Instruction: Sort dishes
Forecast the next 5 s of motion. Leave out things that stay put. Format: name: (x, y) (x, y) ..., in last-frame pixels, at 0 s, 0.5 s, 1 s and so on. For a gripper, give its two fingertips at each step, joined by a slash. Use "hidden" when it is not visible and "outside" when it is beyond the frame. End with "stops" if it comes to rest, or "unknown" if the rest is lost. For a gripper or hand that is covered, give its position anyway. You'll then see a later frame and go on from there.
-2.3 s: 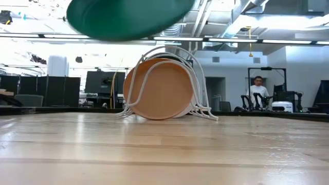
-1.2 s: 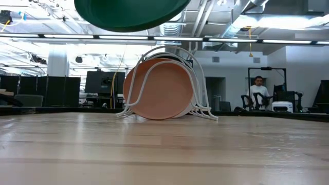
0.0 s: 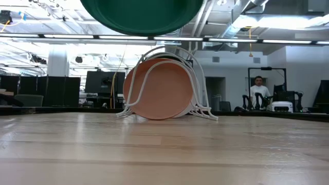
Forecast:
green plate: (141, 2) (171, 0) hidden hidden hidden hidden hidden hidden hidden hidden hidden

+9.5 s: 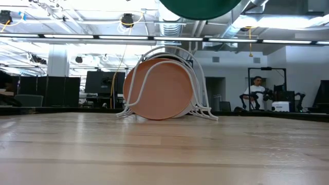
green plate: (200, 0) (186, 0) (180, 0) (177, 0) (175, 0) (172, 0) (168, 0) (164, 0) (164, 3) (166, 9) (166, 14)

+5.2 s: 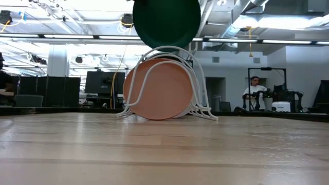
green plate: (167, 16) (167, 21) (164, 30) (161, 42) (160, 48) (159, 54) (160, 60) (161, 80) (162, 81) stops
robot's left gripper: outside outside (146, 9)/(146, 9) (143, 20)/(143, 20) (141, 27)/(141, 27) (140, 34)/(140, 34) (141, 37)/(142, 38) (145, 57)/(147, 58) (146, 49)/(148, 50) (134, 26)/(139, 27) (121, 5)/(124, 1)

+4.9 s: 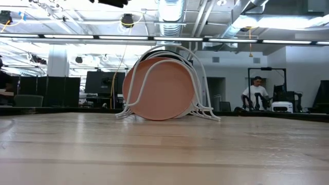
orange plate: (158, 89) (158, 89) (158, 89) (160, 89) (164, 88) (165, 88) (165, 88) (166, 88) (167, 88) stops
robot's left gripper: (124, 2)/outside (103, 44)/(101, 39) (113, 72)/(115, 71) (122, 83)/(124, 84) (128, 78)/(129, 78) (122, 58)/(122, 58) (109, 55)/(109, 55) (123, 78)/(124, 79) (132, 79)/(132, 79) (120, 59)/(120, 59) (123, 52)/(123, 52)

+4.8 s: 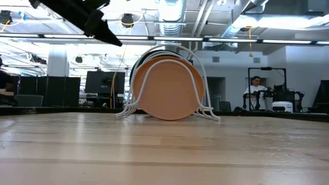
robot's left gripper: (123, 41)/(123, 41) (128, 64)/(128, 64) (134, 73)/(134, 73) (139, 73)/(139, 73) (135, 74)/(135, 74) (130, 74)/(130, 74) (130, 74)/(130, 74) (136, 70)/(136, 70) (124, 35)/(124, 35) (106, 9)/(106, 9) (118, 30)/(118, 30)

